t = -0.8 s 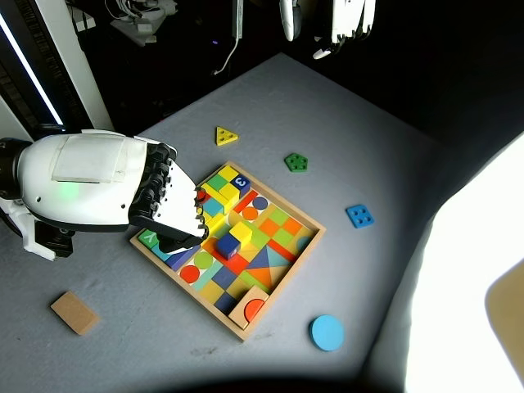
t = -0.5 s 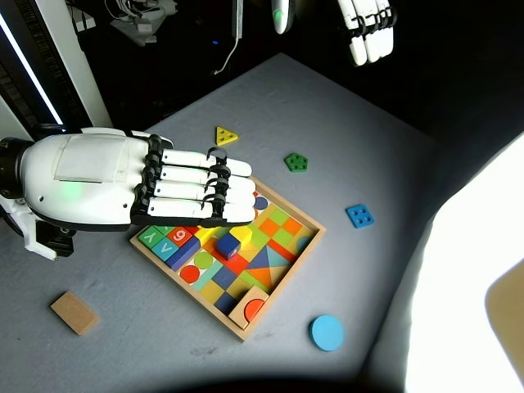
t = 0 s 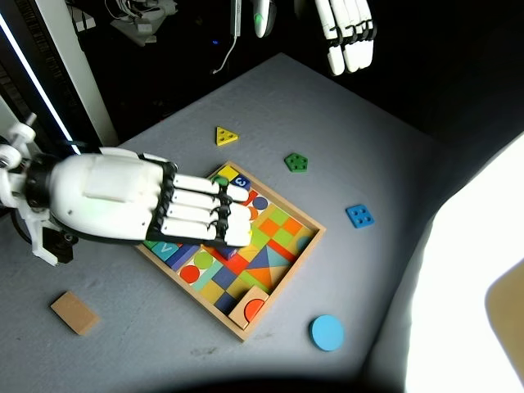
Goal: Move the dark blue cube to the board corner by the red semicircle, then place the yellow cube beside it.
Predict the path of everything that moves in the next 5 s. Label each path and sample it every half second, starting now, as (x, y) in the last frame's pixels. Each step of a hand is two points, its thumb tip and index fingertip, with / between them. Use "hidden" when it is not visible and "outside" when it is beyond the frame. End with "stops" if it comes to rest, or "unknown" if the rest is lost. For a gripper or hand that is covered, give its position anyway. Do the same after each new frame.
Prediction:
left white robot hand: (185, 180)/(247, 196) (210, 205)/(248, 227) (215, 215)/(248, 231) (219, 225)/(246, 236) (220, 237)/(238, 244) (214, 246)/(235, 259) (209, 255)/(232, 273) (207, 266)/(229, 286) (205, 268)/(227, 293) (208, 250)/(232, 277) (215, 223)/(242, 248)
right white robot hand: (260, 36)/(337, 75) (246, 45)/(316, 88) (264, 48)/(335, 85) (280, 48)/(351, 81) (287, 42)/(357, 73) (291, 41)/(359, 71) (295, 40)/(361, 68) (297, 40)/(363, 67) stops

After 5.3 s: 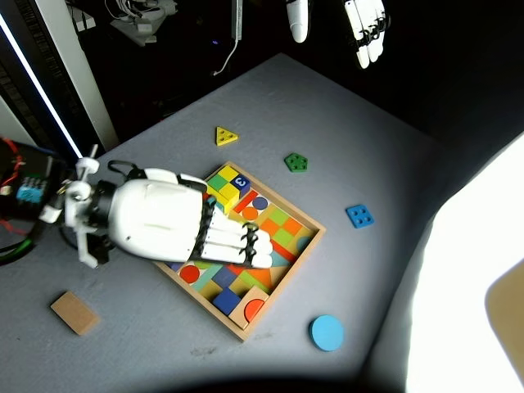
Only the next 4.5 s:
yellow cube: hidden (241, 235) hidden hidden hidden hidden hidden hidden hidden (240, 288)
left white robot hand: (219, 206)/(247, 231) (229, 197)/(255, 212) (230, 206)/(254, 221) (230, 215)/(252, 229) (227, 226)/(248, 241) (223, 241)/(245, 262) (221, 252)/(245, 276) (222, 252)/(249, 279) (226, 221)/(257, 255) (209, 193)/(239, 223)
right white robot hand: (300, 42)/(364, 68) (300, 42)/(364, 67) (300, 42)/(365, 67) (300, 41)/(365, 67) (300, 41)/(364, 66) (300, 40)/(364, 66) (300, 40)/(365, 66) (300, 40)/(365, 66) (301, 40)/(358, 66) (304, 41)/(332, 66)

